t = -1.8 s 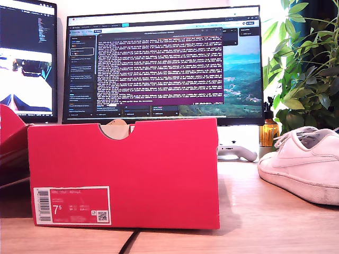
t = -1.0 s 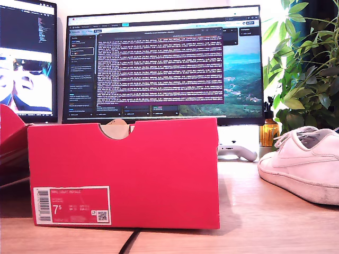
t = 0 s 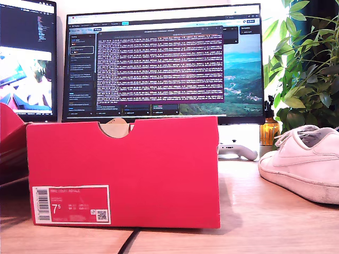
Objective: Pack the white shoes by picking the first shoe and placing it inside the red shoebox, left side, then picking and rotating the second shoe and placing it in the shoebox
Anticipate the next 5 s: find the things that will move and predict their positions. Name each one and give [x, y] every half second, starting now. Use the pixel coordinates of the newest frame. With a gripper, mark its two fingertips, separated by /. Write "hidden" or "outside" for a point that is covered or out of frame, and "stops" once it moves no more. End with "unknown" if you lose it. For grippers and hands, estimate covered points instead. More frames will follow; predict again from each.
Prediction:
white sneaker: [311, 166] [311, 166] [311, 166] [311, 166] [311, 166] [312, 156] [262, 118] [202, 86] [157, 73] [136, 101] [129, 133]
red shoebox: [123, 173] [123, 173] [123, 173] [123, 172] [123, 171] [123, 171] [122, 167] [120, 165] stops
left gripper: outside outside [3, 161]/[7, 158] [16, 170]/[23, 165] [28, 177]/[35, 171] [28, 177]/[35, 171] [28, 178]/[34, 172] stops
right gripper: outside outside outside outside [299, 166]/[318, 150] [291, 163]/[306, 150] [237, 117]/[254, 115] [178, 77]/[197, 83] [135, 59]/[154, 69] [110, 91]/[130, 102] [103, 124]/[122, 133]

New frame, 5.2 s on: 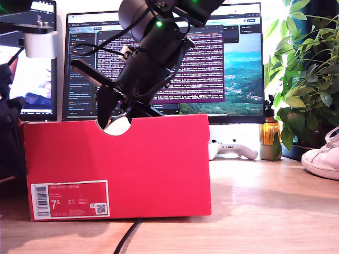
white sneaker: [125, 144] [113, 154] [109, 158] stops
white sneaker: [331, 157] [331, 157] [331, 157] [331, 157] [331, 157] [331, 157] [331, 157] [331, 157] [331, 157] [304, 102] [278, 48]
right gripper: [102, 132]/[120, 141] [96, 127]/[120, 137] [140, 116]/[164, 122] [216, 99]/[238, 99] [282, 82]/[303, 77] [299, 67]/[322, 61] outside outside outside outside [315, 40]/[322, 34]

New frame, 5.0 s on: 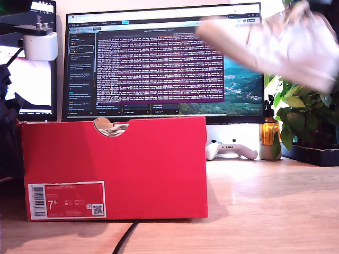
white sneaker: [109, 158] [109, 158] [109, 158] [108, 158] [107, 159] [108, 160] [108, 160] [108, 160] [108, 160] [97, 148] [102, 161]
white sneaker: [278, 48] [227, 66] [177, 85] [165, 106] [162, 128] [156, 153] [155, 160] [155, 160] [155, 160] [148, 161] [153, 162]
red shoebox: [115, 169] [115, 169] [115, 169] [116, 170] [117, 170] [118, 171] [119, 171] [119, 171] [119, 171] [113, 161] [115, 171]
left gripper: [23, 179]/[30, 174] [24, 179]/[30, 174] [24, 179]/[30, 174] [24, 179]/[30, 174] [24, 179]/[31, 173] [25, 178]/[31, 172] [25, 177]/[32, 172] [19, 179]/[34, 170] [0, 157]/[5, 150] [33, 104]/[38, 101] [33, 88]/[37, 84]
right gripper: [315, 40]/[322, 34] [255, 54]/[261, 51] [194, 68]/[200, 69] [177, 86]/[184, 86] [171, 105]/[178, 105] [172, 115]/[178, 113] [167, 88]/[172, 85] [175, 88]/[178, 87] [211, 96]/[214, 95] [246, 102]/[249, 102] [244, 99]/[247, 99]

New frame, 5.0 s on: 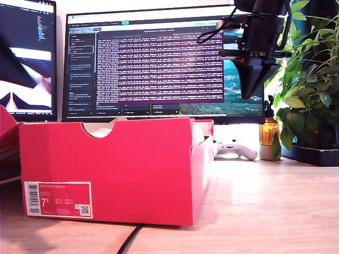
left gripper: [33, 88]/[37, 84] [23, 81]/[26, 77] [25, 69]/[29, 65] outside outside outside outside outside outside outside outside
right gripper: [244, 99]/[247, 99] [248, 104]/[251, 103] [257, 112]/[261, 112] outside outside outside outside outside outside outside outside

